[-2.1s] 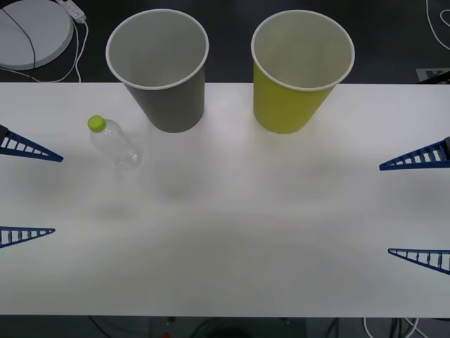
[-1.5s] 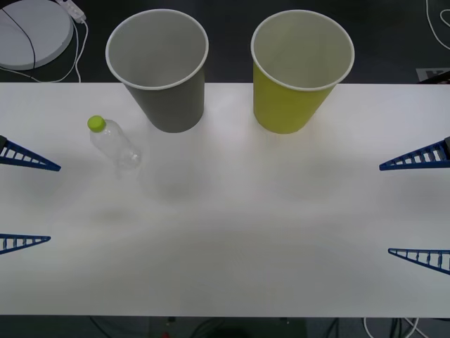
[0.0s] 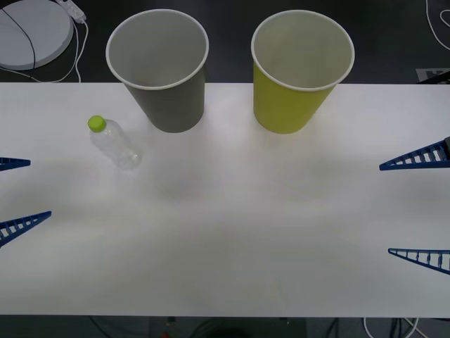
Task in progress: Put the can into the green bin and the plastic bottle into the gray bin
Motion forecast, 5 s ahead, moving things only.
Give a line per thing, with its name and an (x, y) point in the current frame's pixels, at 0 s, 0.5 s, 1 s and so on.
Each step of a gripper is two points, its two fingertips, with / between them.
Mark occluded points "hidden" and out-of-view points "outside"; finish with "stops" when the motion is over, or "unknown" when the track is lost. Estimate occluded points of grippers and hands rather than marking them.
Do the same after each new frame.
robot's left gripper: (49, 213)/(31, 165) (53, 207)/(27, 165) (67, 195)/(35, 161) (86, 184)/(50, 154) (106, 173)/(69, 146) (118, 163)/(81, 138) (127, 152)/(91, 128) (136, 146)/(99, 123) (142, 142)/(106, 120) (141, 141)/(107, 120) (127, 134)/(120, 129)

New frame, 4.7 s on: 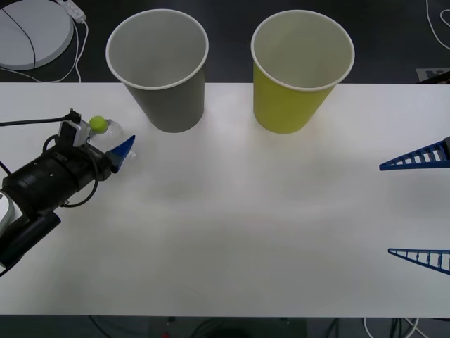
clear plastic bottle with green cap: (115, 144) (113, 145) (111, 146) (106, 146) (90, 143) (75, 140) (60, 134) (45, 128) (31, 117) (21, 100) (17, 78)
robot's left gripper: (134, 138)/(114, 125) (126, 133)/(121, 130) (126, 134)/(121, 131) (120, 136)/(114, 132) (112, 132)/(106, 129) (95, 129)/(89, 125) (74, 123)/(68, 119) (66, 115)/(61, 111) (52, 108)/(47, 104) (43, 90)/(37, 85) (41, 71)/(36, 65)

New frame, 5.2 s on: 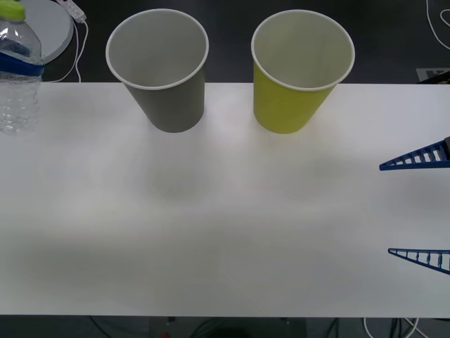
clear plastic bottle with green cap: (15, 70) (22, 52) (27, 39) (45, 28) (62, 16) (81, 9) (103, 10) (124, 10) (134, 7) (142, 27) (159, 93)
robot's left gripper: (42, 65)/(37, 59) (52, 49)/(47, 44) (54, 41)/(50, 35) (68, 29)/(65, 24) (88, 9)/(84, 4) (111, 0)/outside outside (151, 4)/outside (160, 2)/outside (165, 6)/outside (172, 17)/outside

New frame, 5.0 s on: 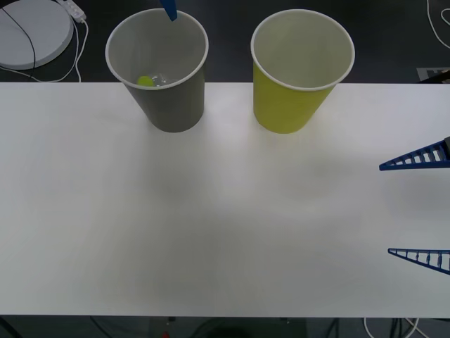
robot's left gripper: (172, 17)/outside (167, 18)/outside (158, 25)/outside (139, 34)/outside (116, 54)/(92, 18) (100, 69)/(75, 34) (90, 87)/(64, 51) (83, 111)/(56, 71) (80, 138)/(53, 93) (74, 169)/(59, 117) (66, 202)/(60, 143)

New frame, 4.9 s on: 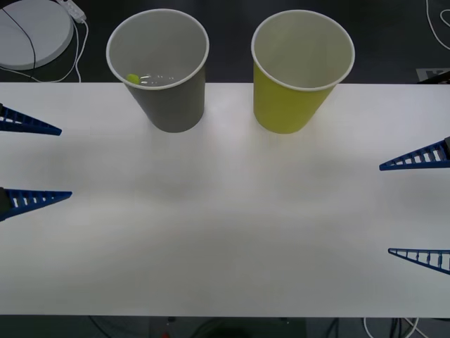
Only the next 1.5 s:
robot's left gripper: (69, 193)/(61, 136) (53, 223)/(53, 159) (40, 237)/(48, 170) (39, 237)/(46, 170)

